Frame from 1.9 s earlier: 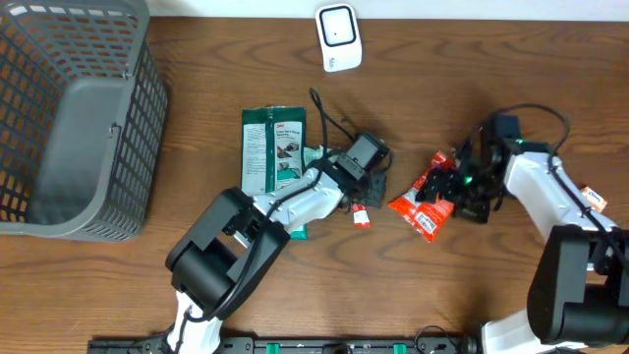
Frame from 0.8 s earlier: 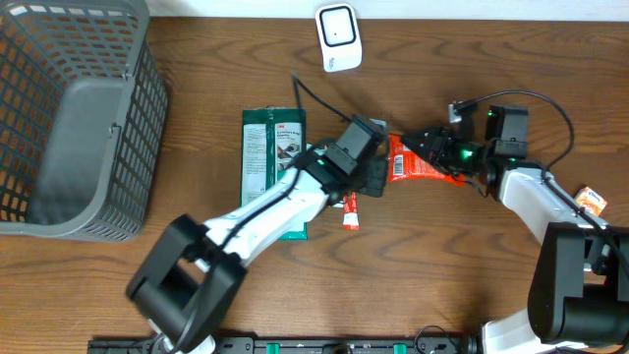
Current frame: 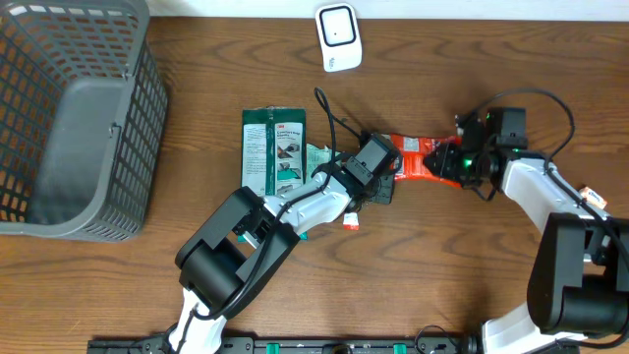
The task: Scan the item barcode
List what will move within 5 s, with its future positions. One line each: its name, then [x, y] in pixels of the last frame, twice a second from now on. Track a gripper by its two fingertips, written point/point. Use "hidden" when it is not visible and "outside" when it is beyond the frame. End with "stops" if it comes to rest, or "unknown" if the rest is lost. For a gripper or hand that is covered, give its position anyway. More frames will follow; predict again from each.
red snack bag: [428, 159] [425, 162] [432, 165] [434, 170] [429, 174] [426, 177] [426, 177] [415, 177] [413, 177] [412, 177] [435, 165]
robot's left gripper: [379, 181]/[381, 182] [360, 181]/[362, 181] [384, 160]/[386, 160] [402, 170]/[404, 170] [397, 175]/[399, 175] [391, 181]/[392, 181] [397, 147]/[398, 147] [402, 161]/[403, 162] [398, 165]/[399, 165] [396, 166]/[397, 166] [375, 119]/[377, 119]
robot's right gripper: [425, 164]/[435, 167] [403, 213]/[416, 217] [447, 127]/[466, 131] [442, 124]/[461, 129] [431, 173]/[446, 178] [437, 161]/[455, 166] [435, 169]/[446, 173] [426, 176]/[434, 180] [418, 180]/[424, 182] [421, 179]/[421, 179] [431, 177]/[432, 178]

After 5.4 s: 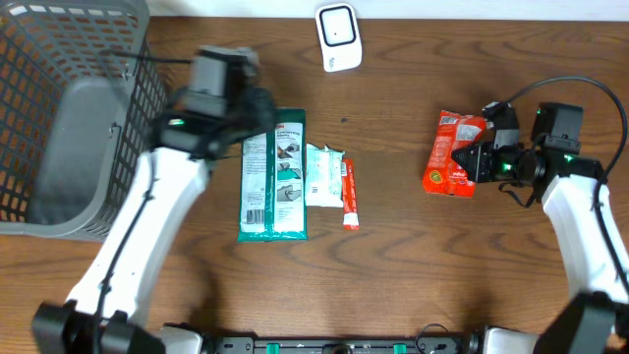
red snack bag: [454, 154] [430, 141] [412, 122] [409, 78] [385, 37] hidden [356, 22] [353, 30] [399, 35] [459, 38] [482, 82]
robot's left gripper: [261, 110]/[263, 109] [202, 130]/[212, 126] [189, 137]/[226, 122] stops
robot's right gripper: [456, 153]/[458, 153] [439, 120]/[441, 119] [410, 131]/[411, 129] [408, 61]/[409, 59] [372, 13]/[373, 11] [370, 21]/[371, 19] [356, 15]/[356, 14] [348, 37]/[348, 35] [354, 41]/[355, 39] [463, 23]/[466, 22] [523, 101]/[525, 102]

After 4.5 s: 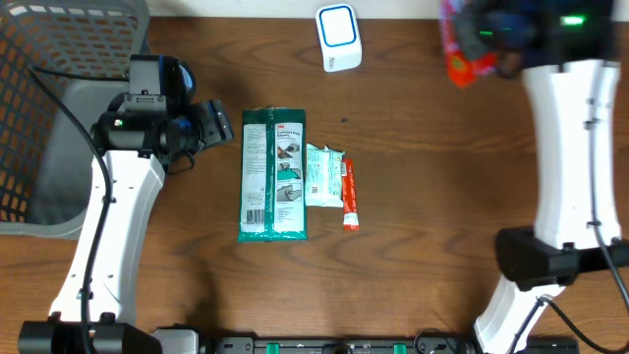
red snack bag: [468, 41] [483, 84] [497, 128] [508, 159] [508, 159] [530, 166] [548, 171] stops
thin red stick sachet: [349, 194] [349, 194] [349, 194] [349, 194] [349, 194] [349, 194] [349, 194] [349, 194] [349, 194] hidden [386, 177]
robot's right gripper: [473, 27]/[475, 26] [523, 106]/[525, 106] [509, 152]/[529, 158] [516, 141]/[520, 144] [472, 137]/[472, 137] [511, 164]/[511, 164] [503, 134]/[508, 135] [391, 151]/[404, 154] [327, 195]/[346, 188] [346, 221]/[359, 217] [382, 203]/[391, 201]

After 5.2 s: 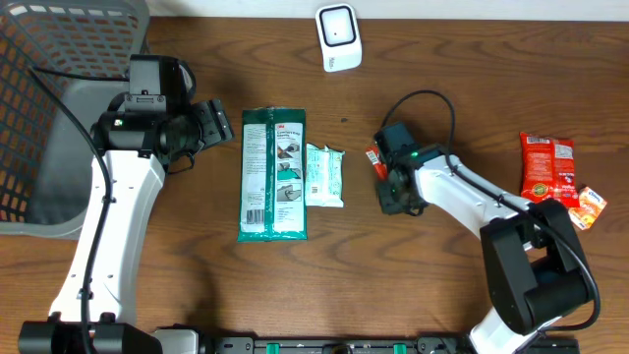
robot's right gripper: [391, 204]/[406, 201] [379, 182]/[388, 179] [376, 186]/[383, 183] [384, 190]/[391, 186] [387, 194]/[392, 191] [387, 196]/[389, 195] [383, 188]/[383, 188] [375, 182]/[392, 180] [372, 193]/[387, 189] [367, 190]/[385, 187] [373, 169]/[391, 167]

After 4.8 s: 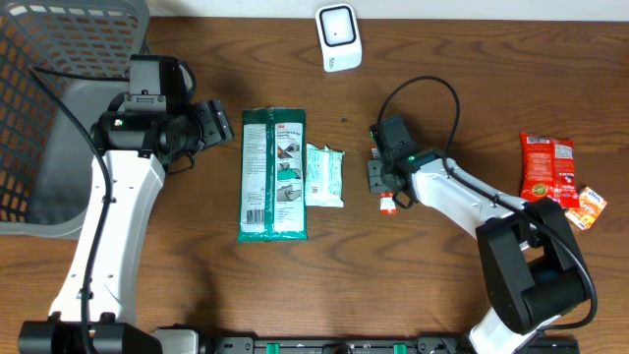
thin red stick sachet: [383, 180] [383, 180] [391, 168] [401, 154] [395, 137] [370, 133] [349, 130] [343, 135] [343, 164] [363, 184] [375, 188]
robot's left gripper: [188, 137]/[226, 123] [188, 137]/[226, 123] [188, 137]/[226, 123] [192, 131]/[230, 116] [312, 146]/[341, 154] [347, 140]/[378, 155] [349, 133]/[373, 143] [350, 134]/[352, 135] [341, 158]/[343, 158] [352, 175]/[372, 189] [347, 153]/[350, 154]
robot's right gripper: [375, 176]/[393, 174] [373, 168]/[389, 166] [382, 163]/[382, 163] [403, 134]/[403, 134] [391, 123]/[391, 123] [361, 109]/[361, 109] [341, 108]/[341, 108] [343, 105]/[344, 106] [377, 120]/[386, 126] [409, 152]/[428, 159] [408, 164]/[420, 167]

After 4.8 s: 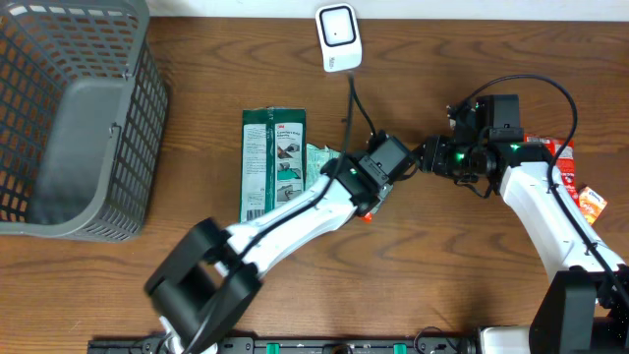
robot's left gripper: [348, 169]/[371, 183] [287, 142]/[290, 142] [237, 152]/[251, 150] [225, 152]/[262, 147] [200, 152]/[243, 143] [169, 154]/[210, 138] stops
robot's right gripper: [412, 155]/[432, 161] [386, 158]/[386, 158] [372, 168]/[372, 168] [368, 149]/[374, 150] [335, 177]/[374, 174] [328, 185]/[364, 185] [330, 185]/[366, 185] [331, 183]/[367, 183] [331, 183]/[367, 182] [331, 183]/[366, 183] [326, 159]/[359, 159]

